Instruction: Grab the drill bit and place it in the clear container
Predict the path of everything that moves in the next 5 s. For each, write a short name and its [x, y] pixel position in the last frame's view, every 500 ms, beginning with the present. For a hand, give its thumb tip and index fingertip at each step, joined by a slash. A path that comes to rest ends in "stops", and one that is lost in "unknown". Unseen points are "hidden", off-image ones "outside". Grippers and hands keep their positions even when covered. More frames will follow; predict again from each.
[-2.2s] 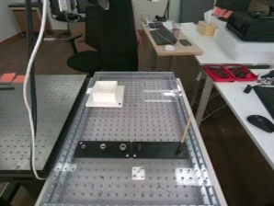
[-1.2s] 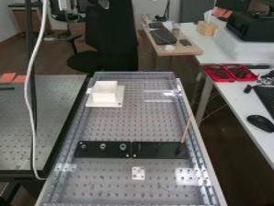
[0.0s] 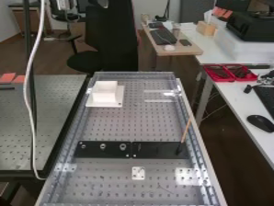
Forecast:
white and grey robot hand: outside [153, 6]/[166, 3] [153, 29]/[167, 17] [150, 46]/[165, 35] [150, 54]/[164, 44] [152, 58]/[165, 47] [152, 61]/[165, 51] [151, 63]/[164, 53] [148, 69]/[162, 60] [145, 85]/[159, 77] [145, 106]/[159, 99]

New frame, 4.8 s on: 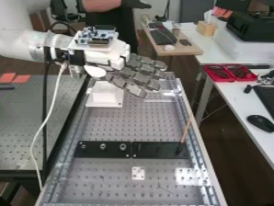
white and grey robot hand: [145, 96]/[158, 89] [146, 120]/[161, 114] [148, 130]/[162, 126] [150, 137]/[163, 135] [152, 143]/[164, 144] [157, 156]/[170, 156] [162, 166]/[175, 167] [166, 167]/[179, 168] [170, 170]/[182, 170] [173, 171]/[184, 171] [174, 172]/[186, 171]
black-gloved human hand: [145, 7]/[151, 6] [146, 16]/[153, 15] [148, 20]/[155, 20] [149, 24]/[156, 23] [151, 27]/[158, 27] [152, 33]/[159, 32] [153, 34]/[160, 35] [154, 35]/[161, 36] [155, 36]/[162, 37] stops

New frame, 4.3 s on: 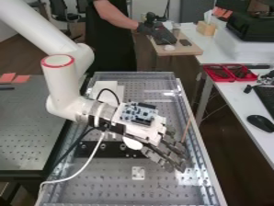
white and grey robot hand: [172, 171]/[184, 171] [174, 171]/[185, 171] [175, 172]/[187, 171] [177, 173]/[188, 172] [177, 173]/[188, 172] [177, 173]/[188, 173] [177, 173]/[188, 173] [177, 173]/[188, 172] [179, 171]/[189, 170] [181, 169]/[191, 167] [179, 146]/[189, 143]
black-gloved human hand: [156, 37]/[163, 38] [156, 38]/[164, 38] [157, 38]/[164, 39] [157, 38]/[164, 39] [157, 38]/[164, 39] [157, 38]/[164, 39] [157, 38]/[164, 39] [157, 38]/[164, 39] [157, 37]/[164, 37] [157, 35]/[164, 35] [155, 25]/[162, 26]

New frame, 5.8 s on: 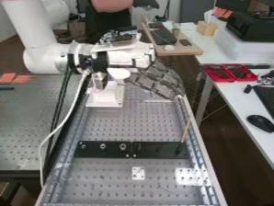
small thin drill bit: [152, 95] [152, 74] [155, 70] [158, 79] [160, 90] [161, 94] stops
white and grey robot hand: [173, 99]/[183, 95] [174, 74]/[182, 71] [176, 71]/[183, 68] [176, 80]/[183, 78] [174, 93]/[180, 91] [173, 99]/[178, 96] [173, 97]/[179, 95] [172, 94]/[179, 92] [171, 90]/[179, 88] [165, 76]/[175, 73] [156, 61]/[167, 57]
black-gloved human hand: [151, 7]/[158, 7] [153, 8]/[160, 8] [154, 13]/[161, 14] [155, 21]/[162, 23] [155, 25]/[161, 27] [155, 25]/[161, 26] [154, 22]/[161, 23] [152, 16]/[159, 18] [151, 11]/[157, 13] [149, 6]/[156, 7] outside

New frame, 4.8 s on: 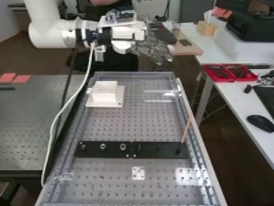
white and grey robot hand: [160, 64]/[171, 60] [149, 57]/[162, 52] [146, 57]/[160, 53] [145, 57]/[159, 52] [145, 55]/[160, 50] [144, 53]/[159, 49] [143, 53]/[158, 48] [141, 50]/[156, 46] [136, 44]/[152, 45] [130, 39]/[148, 44] [130, 38]/[148, 42]
bare human hand: outside [157, 37]/[164, 38] [156, 37]/[163, 38] [158, 38]/[164, 39] [165, 43]/[173, 43] [166, 45]/[174, 46] [165, 45]/[173, 45] outside outside outside outside

